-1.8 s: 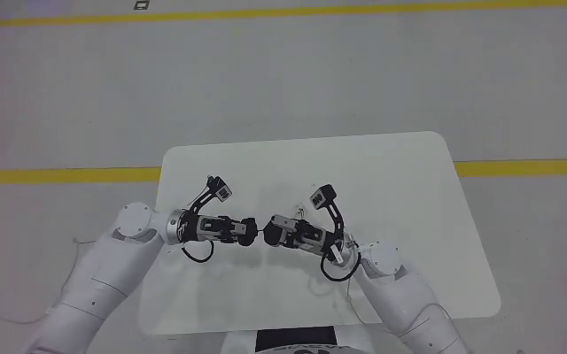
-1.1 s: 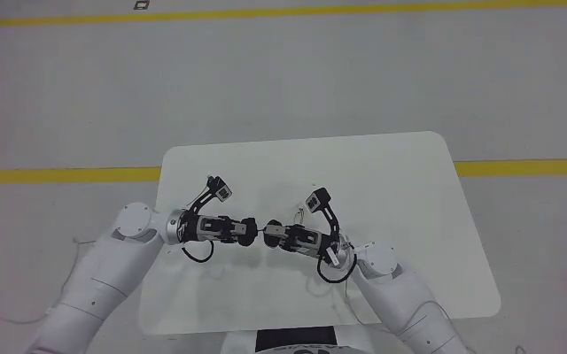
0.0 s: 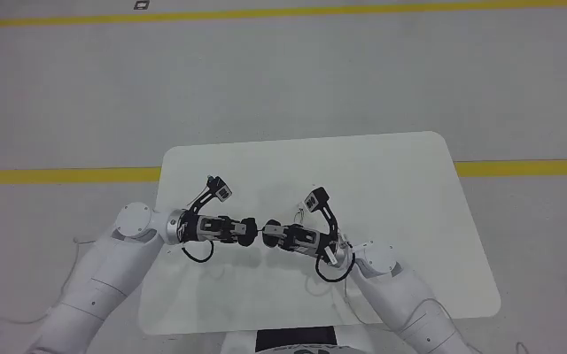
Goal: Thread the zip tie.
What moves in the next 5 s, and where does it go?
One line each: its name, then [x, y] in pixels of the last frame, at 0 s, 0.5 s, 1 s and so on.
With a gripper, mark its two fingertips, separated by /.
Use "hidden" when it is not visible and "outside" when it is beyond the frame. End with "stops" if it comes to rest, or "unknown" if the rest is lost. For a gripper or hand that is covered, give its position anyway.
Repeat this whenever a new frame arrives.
black zip tie: [253, 231] [256, 227] [256, 220] [255, 223] [257, 226] [255, 226] [253, 226] stops
robot's left gripper: [258, 232]/[258, 232] [262, 234]/[256, 224] [259, 239]/[249, 223] [262, 235]/[256, 223] [263, 230]/[262, 228] [264, 228]/[263, 226] [264, 227]/[263, 225] [266, 225]/[266, 223] stops
robot's right gripper: [262, 229]/[262, 229] [266, 225]/[266, 225] [271, 214]/[271, 214] [267, 220]/[267, 220] [269, 223]/[269, 223] [265, 225]/[265, 225] [268, 219]/[268, 219] [269, 215]/[268, 215] [268, 218]/[268, 218] [267, 220]/[267, 220] [265, 222]/[265, 222]

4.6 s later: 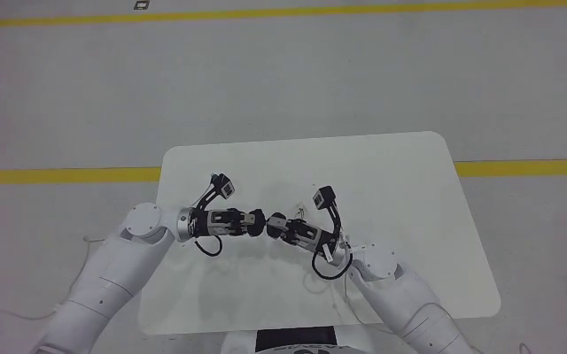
black zip tie: [253, 221] [252, 222] [251, 222] [250, 223] [247, 222] [238, 214] stops
robot's left gripper: [266, 222]/[266, 221] [266, 222]/[266, 221] [266, 222]/[266, 222] [264, 222]/[264, 222] [262, 221]/[262, 221] [249, 210]/[249, 210] stops
robot's right gripper: [266, 220]/[266, 220] [265, 222]/[265, 223] [267, 221]/[267, 221] [286, 208]/[276, 226] [288, 207]/[277, 227] [288, 207]/[277, 227] [287, 206]/[278, 225] [272, 210]/[302, 215] [269, 211]/[307, 211] [271, 218]/[314, 212] [270, 227]/[315, 209]

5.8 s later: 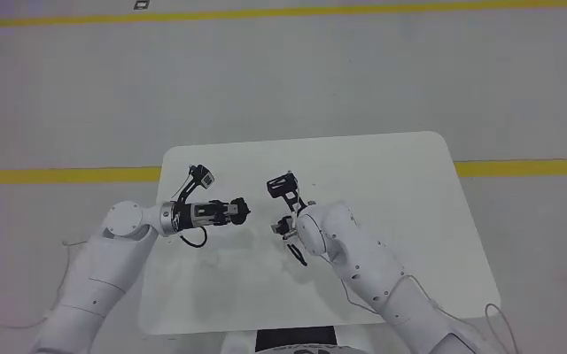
robot's right gripper: [270, 229]/[315, 210] [268, 231]/[313, 212] [270, 229]/[313, 212] [285, 225]/[292, 222] [289, 225]/[293, 224] [286, 228]/[296, 225] [286, 226]/[295, 223] [289, 226]/[294, 225] [291, 224]/[291, 224] [294, 218]/[295, 218] [288, 214]/[289, 214]

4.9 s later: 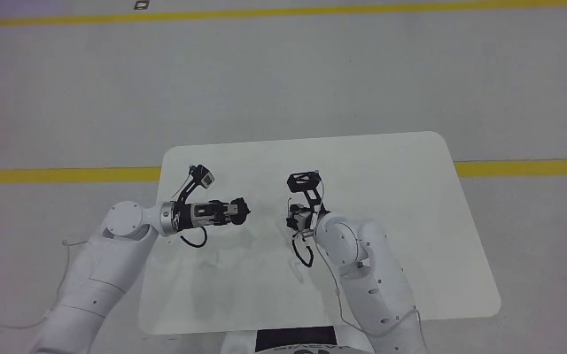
black zip tie: [288, 212] [272, 204] [270, 198] [276, 188] [291, 189] [286, 197] [283, 197] [277, 196] [272, 199] [264, 201] [259, 201]
robot's right gripper: [288, 214]/[289, 214] [271, 202]/[271, 202] [268, 195]/[269, 195] [276, 187]/[276, 187] [289, 189]/[289, 189] [284, 198]/[285, 198] [284, 197]/[284, 197] [271, 198]/[271, 198] [271, 200]/[271, 200] [261, 201]/[261, 201] [257, 201]/[258, 201]

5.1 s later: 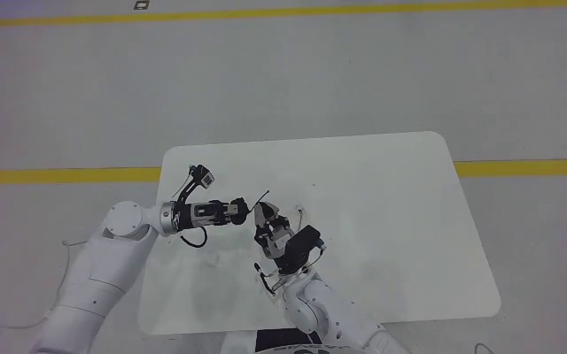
robot's right gripper: [257, 201]/[257, 201] [256, 202]/[256, 202] [254, 204]/[254, 203] [252, 205]/[252, 205] [254, 204]/[255, 203] [254, 204]/[255, 203] [254, 205]/[254, 205] [253, 206]/[253, 206] [254, 207]/[254, 206] [239, 231]/[277, 204] [237, 233]/[286, 200]

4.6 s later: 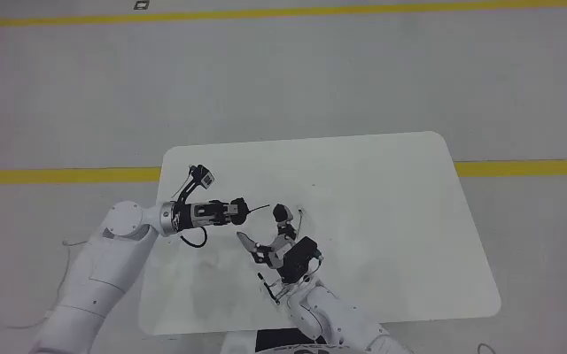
black zip tie: [236, 212] [234, 209] [230, 209] [227, 207] [231, 200] [236, 196] stops
black zip tie: [253, 210] [252, 204] [247, 201] [243, 195] [244, 186] [248, 181] [249, 180] [250, 179] [250, 179] [249, 182] [251, 187]
robot's left gripper: [248, 210]/[248, 210] [247, 207]/[247, 207] [237, 210]/[237, 209] [238, 205]/[237, 205] [242, 198]/[242, 197] [250, 191]/[249, 191] stops
robot's right gripper: [237, 235]/[280, 204] [239, 233]/[290, 198] [244, 227]/[294, 188] [248, 219]/[295, 179] [246, 217]/[290, 174] [245, 215]/[288, 172] [246, 204]/[267, 181] [247, 200]/[259, 186] [247, 196]/[257, 186] [254, 190]/[254, 189] [258, 188]/[258, 188]

